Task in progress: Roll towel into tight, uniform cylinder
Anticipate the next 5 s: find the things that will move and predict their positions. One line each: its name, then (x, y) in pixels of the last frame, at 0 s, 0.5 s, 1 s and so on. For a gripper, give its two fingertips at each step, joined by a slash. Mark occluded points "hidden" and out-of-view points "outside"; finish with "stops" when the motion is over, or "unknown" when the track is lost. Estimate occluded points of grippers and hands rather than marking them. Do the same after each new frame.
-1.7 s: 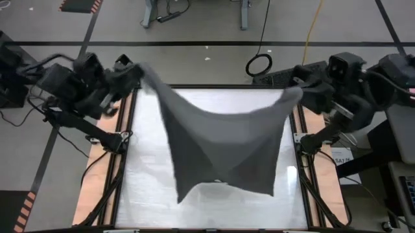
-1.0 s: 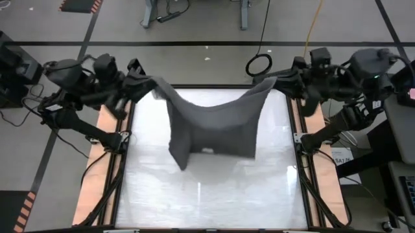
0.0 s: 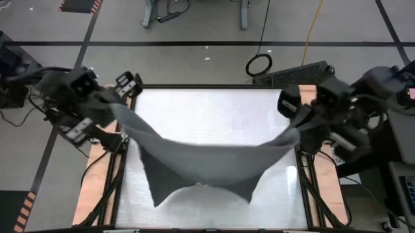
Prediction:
gray towel: (205, 162) (210, 152) (209, 133) (202, 125) (201, 145) (208, 143) (212, 117) (209, 105) (204, 124) (209, 142) (217, 148)
robot's left gripper: (122, 108)/(122, 108) (166, 92)/(166, 92) (169, 70)/(169, 70) (128, 84)/(128, 84) (101, 81)/(100, 81) (166, 78)/(166, 78) (169, 61)/(169, 61) (144, 76)/(144, 76) (103, 66)/(103, 66) (107, 103)/(107, 103) (109, 121)/(109, 121)
robot's right gripper: (282, 137)/(282, 137) (256, 97)/(256, 97) (248, 78)/(248, 78) (263, 106)/(263, 106) (290, 116)/(290, 116) (260, 97)/(260, 97) (254, 66)/(254, 66) (270, 86)/(270, 86) (289, 90)/(289, 90) (295, 108)/(295, 108) (299, 126)/(299, 126)

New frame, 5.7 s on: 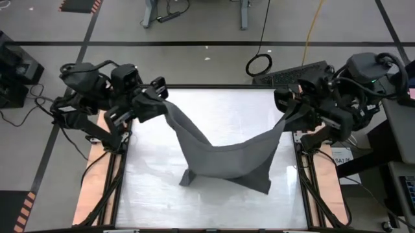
gray towel: (227, 157) (226, 149) (224, 140) (219, 130) (214, 119) (209, 108) (209, 113) (210, 118) stops
robot's left gripper: (170, 108)/(170, 108) (176, 95)/(176, 95) (175, 77)/(175, 77) (175, 71)/(175, 71) (177, 67)/(177, 67) (173, 38)/(173, 38) (174, 69)/(174, 69) (171, 95)/(171, 95) (170, 112)/(170, 112) (168, 105)/(168, 106) (166, 92)/(166, 92)
robot's right gripper: (277, 130)/(277, 130) (264, 116)/(264, 116) (255, 92)/(255, 92) (249, 76)/(249, 76) (246, 70)/(246, 70) (238, 47)/(238, 47) (239, 71)/(239, 71) (245, 95)/(246, 95) (250, 109)/(250, 109) (247, 95)/(247, 95) (244, 78)/(244, 78)

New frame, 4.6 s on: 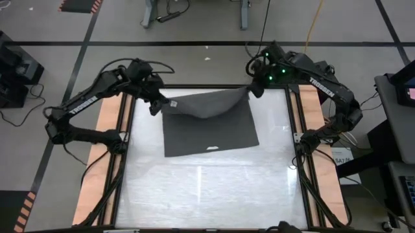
robot's left gripper: (168, 101)/(168, 101) (164, 89)/(164, 90) (163, 94)/(163, 94) (161, 93)/(162, 93) (159, 92)/(163, 93) (173, 122)/(175, 125) (174, 136)/(174, 137) (176, 144)/(176, 144) (175, 158)/(175, 158) (178, 167)/(178, 167) (171, 152)/(171, 152)
robot's right gripper: (246, 88)/(246, 88) (245, 78)/(245, 78) (240, 79)/(240, 79) (244, 82)/(246, 81) (257, 92)/(263, 88) (253, 122)/(258, 119) (243, 139)/(245, 138) (245, 141)/(245, 141) (246, 149)/(246, 149) (238, 151)/(239, 151) (225, 144)/(225, 144)

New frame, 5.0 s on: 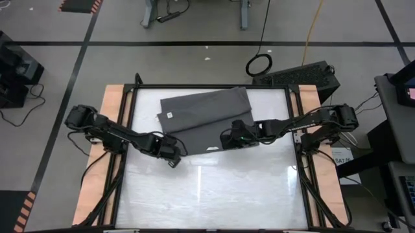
gray towel: (209, 122) (210, 126) (211, 128) (211, 128) (211, 130) (211, 138) stops
robot's left gripper: (171, 152)/(171, 152) (185, 168)/(185, 168) (182, 141)/(182, 142) (166, 116)/(171, 120) (161, 125)/(167, 129) (162, 137)/(167, 142) (158, 147)/(164, 152) (161, 152)/(162, 153) (169, 152)/(169, 152) (173, 163)/(173, 163) (184, 180)/(184, 180)
robot's right gripper: (225, 144)/(225, 144) (224, 146)/(224, 146) (201, 153)/(201, 153) (183, 158)/(183, 158) (194, 164)/(194, 164) (197, 176)/(197, 176) (201, 179)/(201, 179) (205, 175)/(205, 175) (210, 155)/(211, 155) (216, 142)/(216, 142) (224, 136)/(225, 135)

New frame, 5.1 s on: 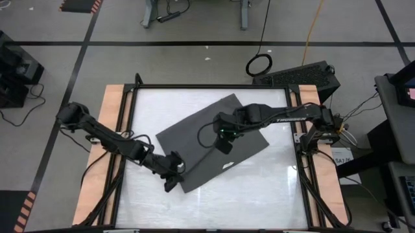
robot's left gripper: (184, 181)/(184, 181) (168, 169)/(174, 172) (168, 169)/(176, 172) (178, 173)/(179, 173) (184, 179)/(184, 179) (187, 184)/(187, 185) (188, 190)/(188, 190) (190, 187)/(191, 194) (184, 184)/(188, 190) (188, 159)/(192, 162) (183, 152)/(188, 153)
robot's right gripper: (225, 134)/(225, 134) (228, 134)/(228, 133) (229, 133)/(229, 132) (229, 131)/(229, 131) (232, 119)/(232, 119) (230, 119)/(230, 118) (230, 118)/(230, 118) (232, 114)/(232, 113) (225, 104)/(226, 104) (217, 108)/(219, 107) (218, 112)/(221, 107)

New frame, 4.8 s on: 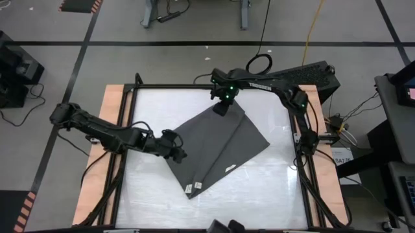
gray towel: (212, 146) (212, 146) (212, 146) (212, 147) (212, 148) (212, 148) (212, 148) (212, 148) (212, 148) (204, 148) (196, 151)
robot's left gripper: (182, 153)/(187, 156) (182, 146)/(188, 147) (181, 145)/(186, 146) (179, 145)/(185, 146) (179, 146)/(185, 147) (181, 153)/(186, 155) (178, 152)/(182, 155) (173, 145)/(178, 149) (172, 143)/(174, 148) (161, 146)/(164, 149) (150, 158)/(154, 160)
robot's right gripper: (220, 113)/(222, 109) (215, 109)/(217, 105) (216, 110)/(217, 108) (219, 112)/(219, 112) (227, 114)/(227, 114) (239, 115)/(239, 115) (238, 119)/(238, 119) stops

